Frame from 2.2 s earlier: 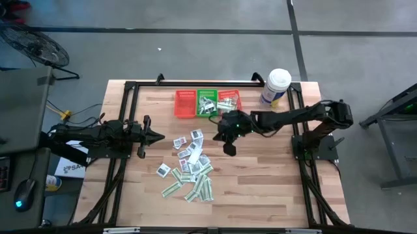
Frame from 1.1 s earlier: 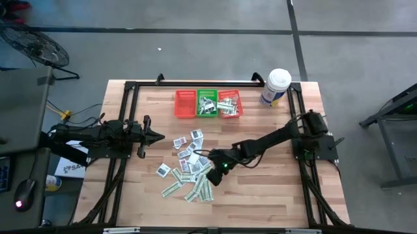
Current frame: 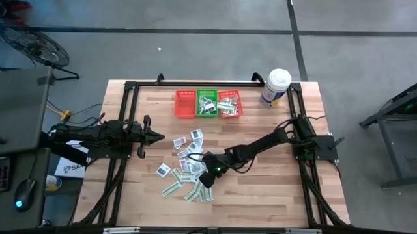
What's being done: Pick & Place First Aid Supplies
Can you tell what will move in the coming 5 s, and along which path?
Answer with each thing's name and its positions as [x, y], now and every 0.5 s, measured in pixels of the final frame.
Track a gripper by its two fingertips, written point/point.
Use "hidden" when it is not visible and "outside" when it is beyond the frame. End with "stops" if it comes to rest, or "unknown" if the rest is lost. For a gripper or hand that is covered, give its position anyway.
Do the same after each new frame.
green-printed bandage strip: [199, 183] [199, 183] [199, 183] [197, 185] [193, 183] hidden hidden hidden [233, 101] [229, 102] [227, 102]
robot's right gripper: [201, 181]/[206, 176] [201, 179]/[204, 175] [202, 177]/[203, 175] [201, 177]/[201, 177] [193, 177]/[193, 177] [191, 169]/[191, 169] [206, 148]/[206, 148] [228, 120]/[228, 120] [239, 101]/[239, 101] [238, 95]/[238, 95] [235, 99]/[235, 99]

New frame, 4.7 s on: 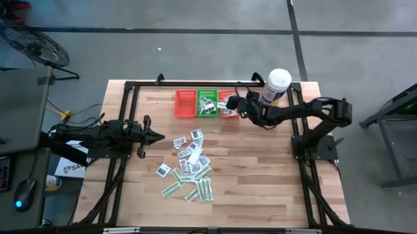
robot's right gripper: [237, 97]/[237, 97] [235, 99]/[235, 99] [231, 102]/[234, 102] [233, 101]/[239, 101] [226, 114]/[231, 110] [220, 124]/[226, 119] [221, 143]/[225, 136] [222, 151]/[226, 145] [220, 171]/[221, 164] [213, 184]/[214, 177] [210, 180]/[211, 173]

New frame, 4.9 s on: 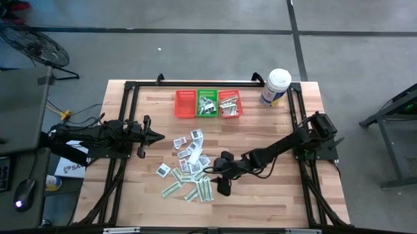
robot's left gripper: [165, 138]/[165, 138] [164, 136]/[164, 136] [164, 139]/[164, 140] [168, 144]/[166, 152] [174, 149]/[174, 150] [183, 153]/[186, 154] [187, 159]/[193, 160] [189, 159]/[194, 160] [191, 158]/[197, 160] stops
robot's right gripper: [210, 181]/[211, 173] [209, 178]/[211, 171] [208, 175]/[210, 168] [220, 157]/[224, 151] [230, 134]/[235, 128] [233, 133]/[237, 127] stops

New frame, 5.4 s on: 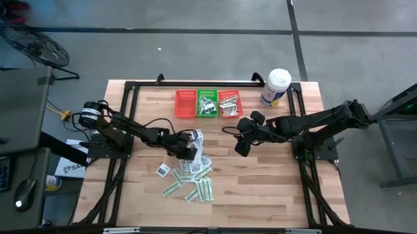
white bandage strip: [197, 155] [198, 155] [201, 151] [203, 148] [199, 150] stops
robot's left gripper: [194, 159]/[194, 159] [194, 159]/[194, 159] [196, 156]/[196, 156] [199, 147]/[199, 147] [200, 143]/[200, 143] [194, 143]/[197, 147] [188, 148]/[194, 150] [193, 152]/[195, 159] [191, 146]/[190, 155] [196, 146]/[194, 154] [195, 146]/[193, 154]
robot's right gripper: [234, 135]/[238, 129] [234, 136]/[238, 129] [229, 143]/[232, 137] [222, 146]/[225, 141] stops

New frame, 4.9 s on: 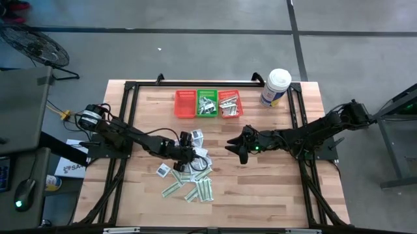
white bandage strip: [199, 151] [199, 151] [199, 150] [198, 148] [198, 146] [198, 145] [200, 144] [208, 144] [216, 145] [222, 146] [224, 146]
robot's left gripper: [195, 147]/[193, 155] [196, 145]/[195, 153] [197, 143]/[195, 151] [197, 141]/[196, 149] [198, 141]/[198, 147] [198, 145]/[198, 146] [200, 145]/[200, 145] [206, 143]/[206, 143] [219, 145]/[219, 145] stops

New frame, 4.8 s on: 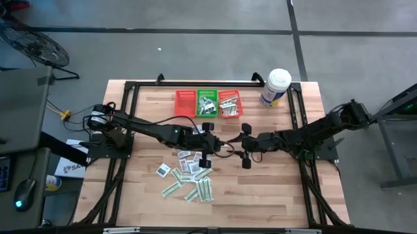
white bandage strip: [224, 146] [225, 146] [226, 147] [226, 139] [227, 121] [226, 113] [226, 107] [228, 105] stops
robot's left gripper: [221, 145]/[221, 145] [221, 145]/[221, 145] [221, 144]/[221, 145] [213, 132]/[213, 143] [197, 129]/[199, 138] [183, 128]/[187, 135] [174, 125]/[178, 132] stops
robot's right gripper: [226, 151]/[226, 143] [225, 148]/[225, 146] [226, 149]/[226, 149] [227, 146]/[227, 146] [231, 123]/[231, 123] [235, 104]/[235, 104] [232, 104]/[232, 104] [233, 106]/[233, 106] [233, 105]/[234, 105] [230, 105]/[235, 104] [233, 100]/[238, 99]

